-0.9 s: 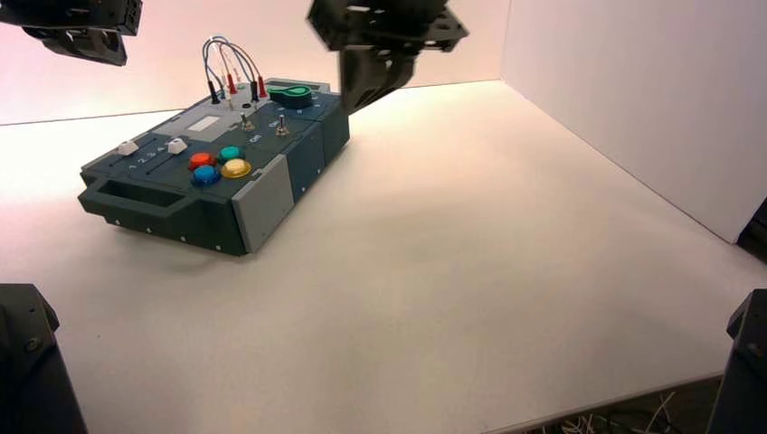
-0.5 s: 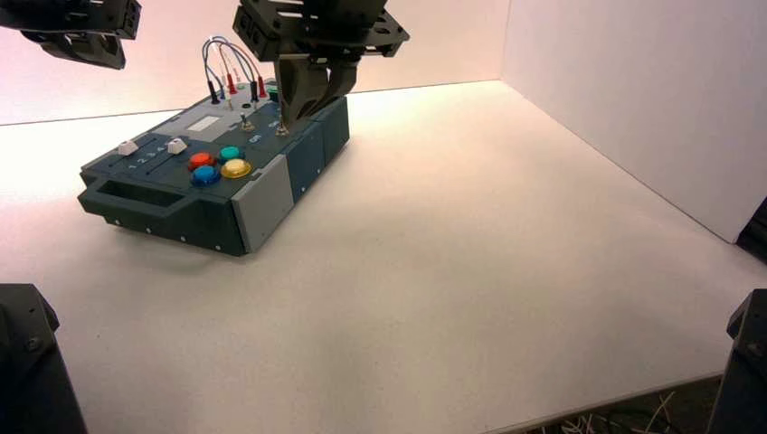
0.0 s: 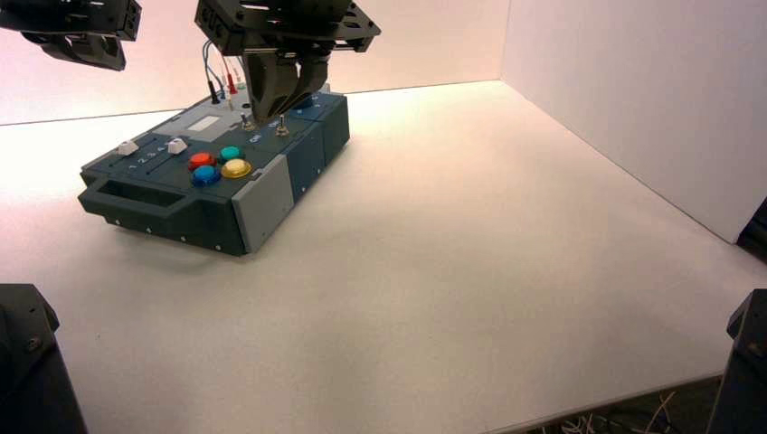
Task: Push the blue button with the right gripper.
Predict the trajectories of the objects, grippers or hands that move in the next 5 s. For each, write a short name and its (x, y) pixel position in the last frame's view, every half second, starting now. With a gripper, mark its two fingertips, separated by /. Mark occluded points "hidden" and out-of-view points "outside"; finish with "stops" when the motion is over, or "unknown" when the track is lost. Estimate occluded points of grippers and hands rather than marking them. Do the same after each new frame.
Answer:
robot's right gripper: (255, 117)/(255, 117) (219, 122)/(219, 122) (189, 143)/(190, 142) (178, 148)/(179, 148) (187, 151)/(187, 151) (195, 152)/(196, 152) (198, 164)/(198, 164) (199, 158)/(200, 157) (182, 104)/(182, 103) (201, 90)/(202, 90) (221, 79)/(221, 79)

